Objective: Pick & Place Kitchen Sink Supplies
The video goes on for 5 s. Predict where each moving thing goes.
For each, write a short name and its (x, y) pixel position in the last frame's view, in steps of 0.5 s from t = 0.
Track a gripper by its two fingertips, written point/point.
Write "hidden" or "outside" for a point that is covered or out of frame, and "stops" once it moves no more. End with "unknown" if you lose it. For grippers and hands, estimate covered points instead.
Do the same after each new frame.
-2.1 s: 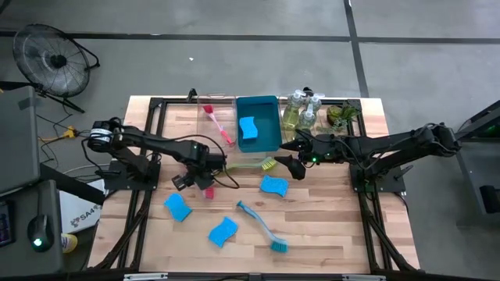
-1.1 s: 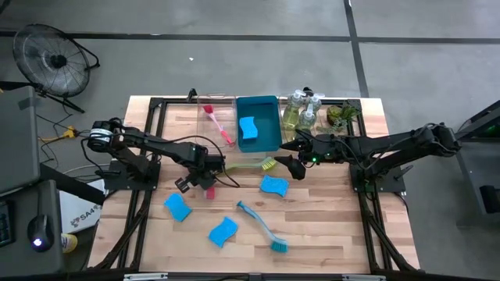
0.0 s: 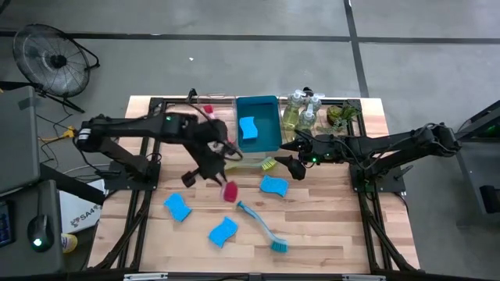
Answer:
large red dish brush: (223, 176) (245, 153) (265, 131) (275, 129) (285, 127) (285, 129) (285, 129) (288, 130) (283, 126) (259, 112) (232, 104)
robot's left gripper: (225, 182)/(223, 184) (249, 155)/(248, 157) (266, 131)/(265, 134) (284, 126)/(284, 128) (288, 125)/(287, 128) (288, 125)/(287, 129) (284, 119)/(282, 124) (260, 101)/(257, 106) (234, 102)/(232, 107) (220, 109)/(218, 114) (201, 106)/(200, 111)
robot's right gripper: (274, 159)/(279, 148) (271, 156)/(273, 142) (272, 146)/(275, 131) (273, 145)/(276, 129) (274, 141)/(276, 132) (275, 136)/(275, 134) (274, 138)/(274, 137) (282, 136)/(282, 134) (278, 138)/(278, 137) (250, 118)/(251, 118) (225, 111)/(226, 111)

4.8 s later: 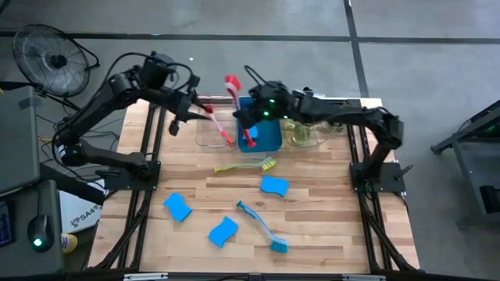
large red dish brush: (239, 106) (220, 100) (220, 102) (217, 99) (219, 105) (217, 107) (217, 98) (216, 89) (214, 87) (212, 83) (211, 75)
robot's left gripper: (211, 112)/(209, 117) (193, 112)/(191, 118) (187, 124)/(185, 129) (184, 118)/(182, 124) (184, 115)/(182, 121) (187, 112)/(186, 118) (194, 108)/(193, 113) (201, 98)/(200, 104) (210, 89)/(208, 103) (217, 92)/(213, 105) (219, 88)/(215, 101)
robot's right gripper: (233, 114)/(234, 113) (216, 106)/(217, 105) (215, 106)/(216, 106) (210, 100)/(211, 100) (213, 109)/(214, 109) (212, 112)/(213, 112) (211, 104)/(212, 103) (212, 95)/(213, 94) (210, 97)/(211, 96) (208, 92)/(209, 91) (207, 84)/(207, 83)

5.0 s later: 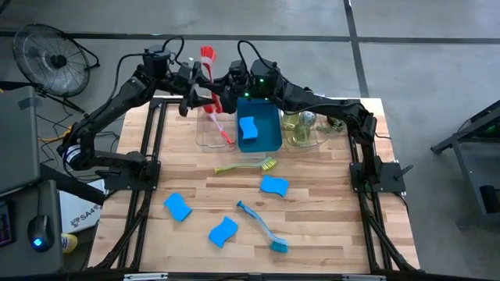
large red dish brush: (211, 75) (211, 74) (211, 76) (211, 77) (210, 85) (208, 96) (208, 106) (209, 114) stops
robot's left gripper: (219, 88)/(215, 101) (218, 90)/(216, 97) (217, 93)/(217, 95) (217, 93)/(216, 96) (219, 101)/(218, 103) (217, 105)/(217, 106) (210, 108)/(210, 107) (217, 118)/(218, 117) (217, 122)/(218, 121) stops
robot's right gripper: (207, 84)/(207, 83) (207, 83)/(207, 82) (206, 85)/(207, 83) (207, 84)/(209, 80) (223, 77)/(227, 70) (237, 79)/(243, 72) (237, 80)/(243, 74) stops

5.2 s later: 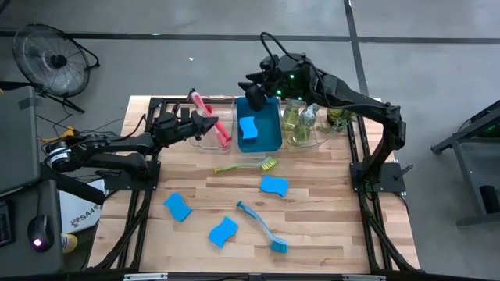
large red dish brush: (208, 117) (206, 116) (201, 114) (196, 111) (201, 120) (213, 131) stops
robot's left gripper: (218, 119)/(218, 117) (216, 117)/(216, 116) (214, 115)/(214, 114) (208, 122)/(209, 121) (205, 124)/(207, 123) (210, 124)/(212, 123) (212, 114)/(214, 113) (212, 103)/(213, 104) (207, 112)/(207, 120) (199, 130)/(192, 145) (194, 132)/(187, 148)
robot's right gripper: (240, 84)/(246, 78) (239, 86)/(246, 79) (238, 87)/(245, 81) (238, 92)/(244, 85) (259, 87)/(266, 80) (275, 90)/(281, 81) (280, 100)/(286, 91) (283, 111)/(288, 102) (284, 141)/(289, 131) (269, 178)/(273, 170) (279, 187)/(282, 180)

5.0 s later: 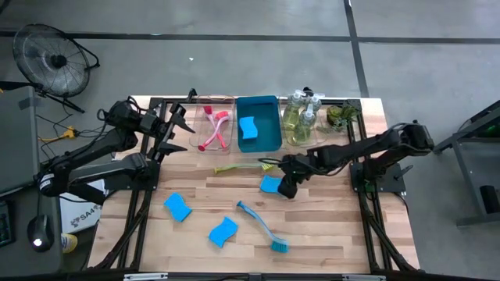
blue sponge: (274, 186) (274, 186) (274, 186) (272, 185) (269, 186) (260, 181) (244, 151) (240, 114) (241, 104) (242, 100) (242, 100)
robot's left gripper: (194, 132)/(187, 148) (195, 132)/(187, 148) (195, 132)/(187, 148) (196, 133)/(188, 149) (196, 133)/(189, 149) (198, 129)/(192, 145) (205, 120)/(201, 135) (216, 113)/(215, 123) (223, 103)/(221, 111) (233, 95)/(234, 106) (239, 94)/(241, 102)
robot's right gripper: (279, 187)/(282, 180) (282, 185)/(285, 177) (282, 187)/(284, 179) (280, 189)/(283, 183) (280, 188)/(280, 188) (270, 180)/(270, 180) (254, 150)/(254, 150) (254, 114)/(254, 114) (255, 105)/(255, 105) stops

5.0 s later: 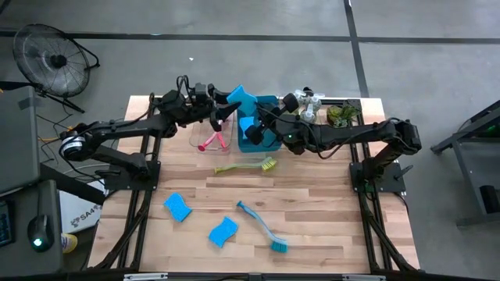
blue sponge: (242, 100) (244, 102) (247, 104) (250, 106) (257, 109) (252, 114) (254, 121) (253, 124) stops
robot's left gripper: (239, 94)/(241, 102) (240, 96)/(240, 96) (240, 97)/(240, 97) (246, 98)/(246, 98) (258, 102)/(258, 102) (253, 107)/(253, 107) (255, 114)/(255, 114) (256, 117)/(256, 117) (252, 118)/(252, 119) stops
robot's right gripper: (256, 103)/(256, 103) (255, 104)/(255, 104) (263, 104)/(267, 100) (294, 107)/(300, 101) (306, 114)/(310, 109) (309, 120)/(313, 115) stops

